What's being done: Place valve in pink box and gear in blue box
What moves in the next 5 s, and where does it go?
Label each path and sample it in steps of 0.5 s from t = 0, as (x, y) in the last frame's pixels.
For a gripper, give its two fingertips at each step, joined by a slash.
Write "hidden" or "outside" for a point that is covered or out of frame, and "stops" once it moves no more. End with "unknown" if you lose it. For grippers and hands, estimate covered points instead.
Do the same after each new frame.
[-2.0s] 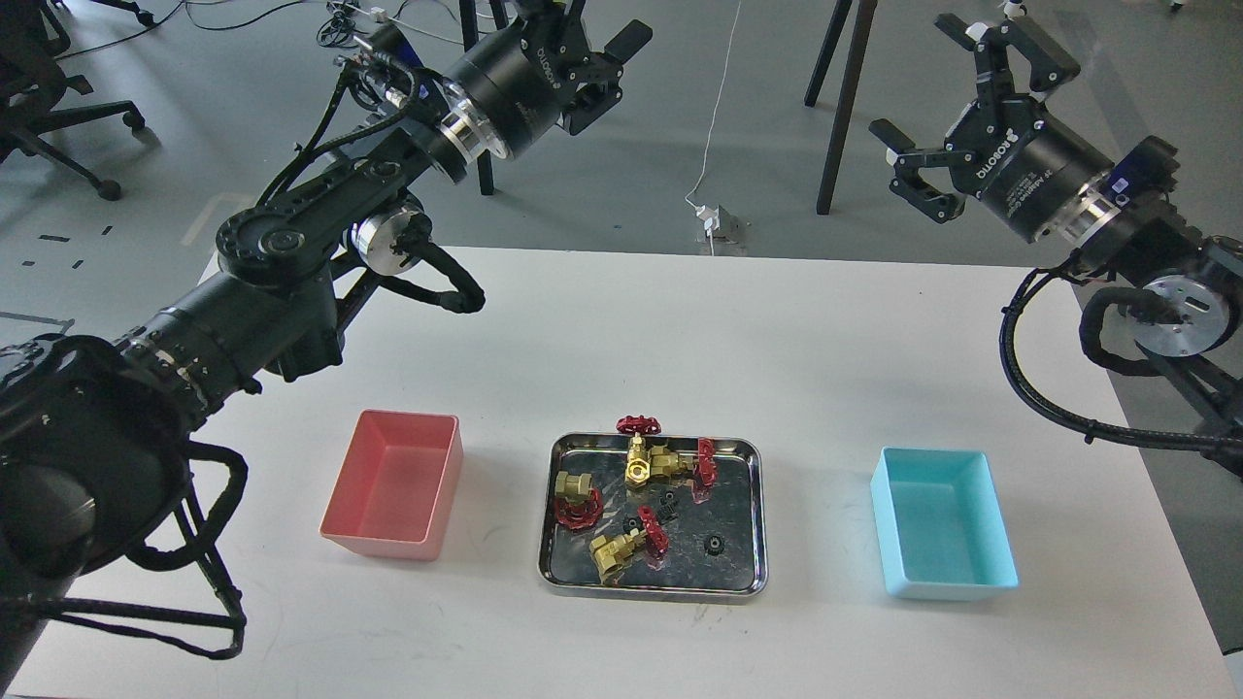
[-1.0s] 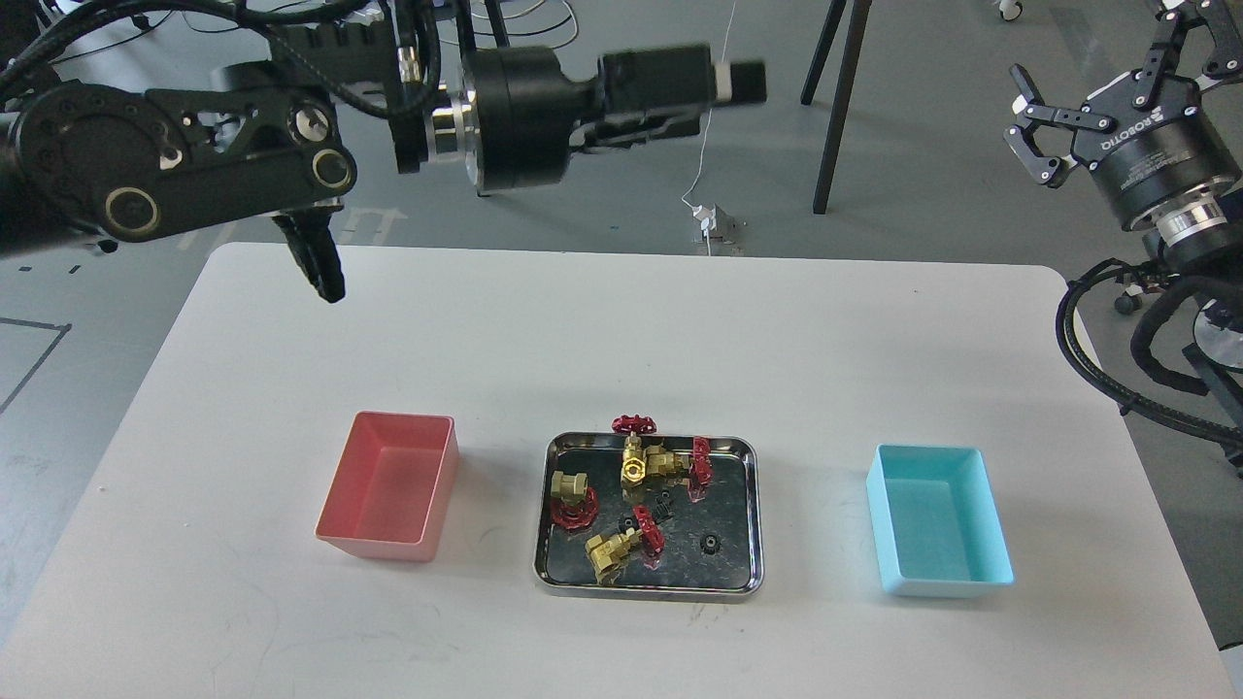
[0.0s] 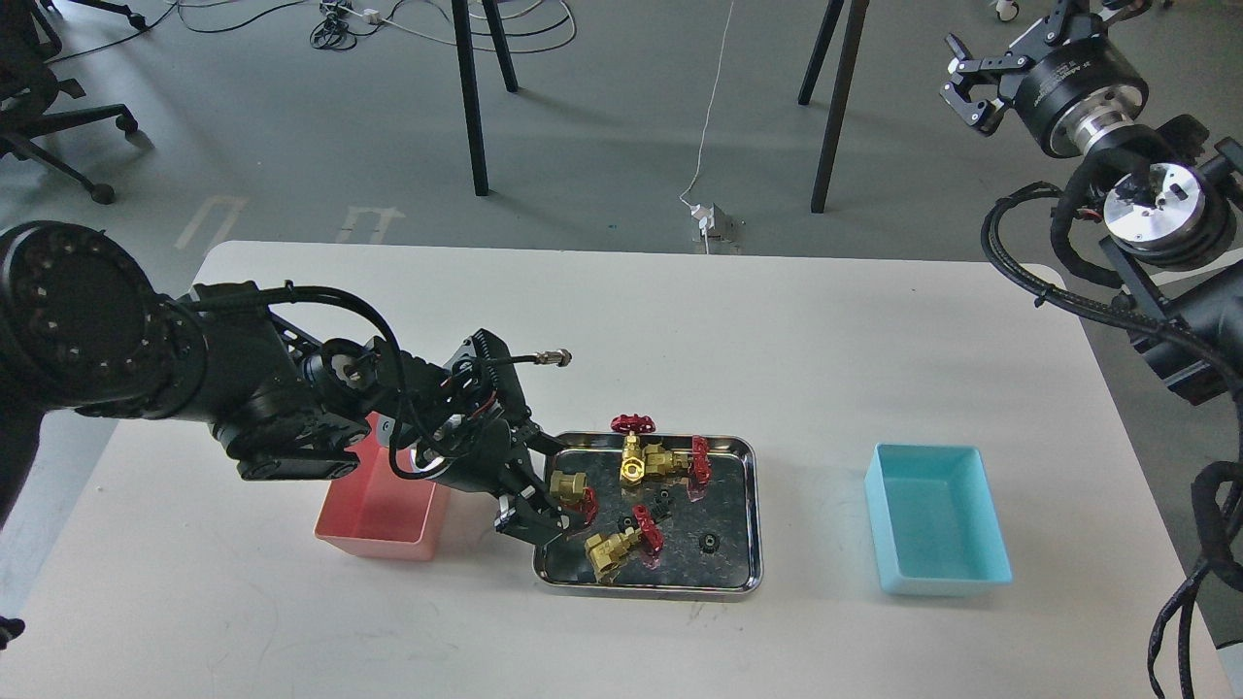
brass valve with red handwheel: (573, 499) (565, 467) (557, 435) (522, 406) (454, 422) (387, 438) (408, 472) (413, 482) stops
robot's left gripper: (576, 499)/(555, 439) (569, 477)/(562, 452) (567, 452)/(566, 448) (517, 385)/(515, 381) (411, 413)/(409, 409) (367, 425)/(365, 421) (408, 465)/(400, 450) (437, 453)/(407, 404) (468, 258)/(424, 240) (629, 77)/(635, 148) (599, 72)/(625, 149)
robot's right gripper: outside/(961, 32) outside/(966, 51) outside/(960, 59) outside outside outside outside/(950, 19) outside/(939, 15) (815, 176)/(859, 220) (756, 537)/(804, 481) (720, 555)/(759, 492)

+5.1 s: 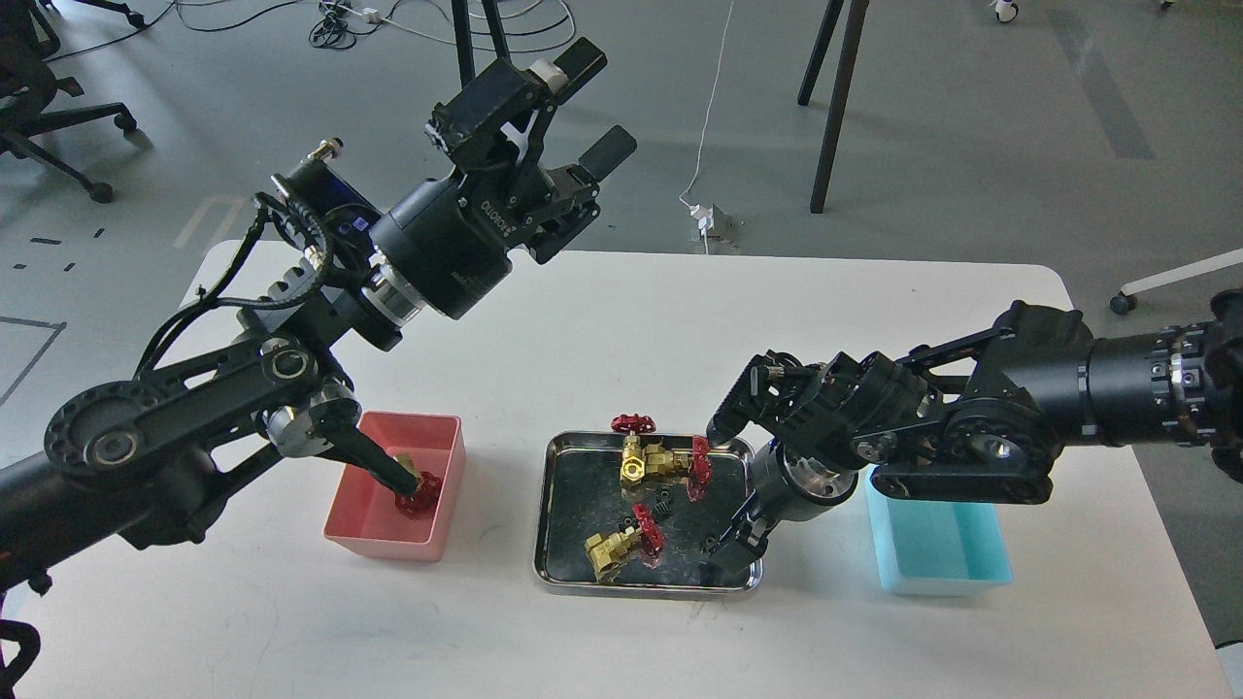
small black gear: (711, 544) hidden hidden hidden hidden hidden hidden (759, 481) (931, 481) (922, 513) (909, 532)
robot's left gripper: (599, 69)/(625, 147) (602, 74)/(628, 151) (605, 81)/(631, 159) (604, 87)/(630, 163) (603, 94)/(629, 170) (601, 103)/(626, 178) (608, 107)/(633, 182) (616, 121)/(639, 195) (650, 135)/(671, 207) (652, 144)/(672, 215) outside/(584, 80)
robot's right gripper: (715, 551)/(754, 489) (687, 556)/(719, 500) (683, 557)/(714, 502) (676, 555)/(697, 516) (688, 559)/(707, 522) (691, 560)/(706, 531) (699, 555)/(704, 545) (738, 482)/(743, 475) (951, 517)/(959, 513) (905, 504)/(967, 477) (894, 57)/(910, 134)

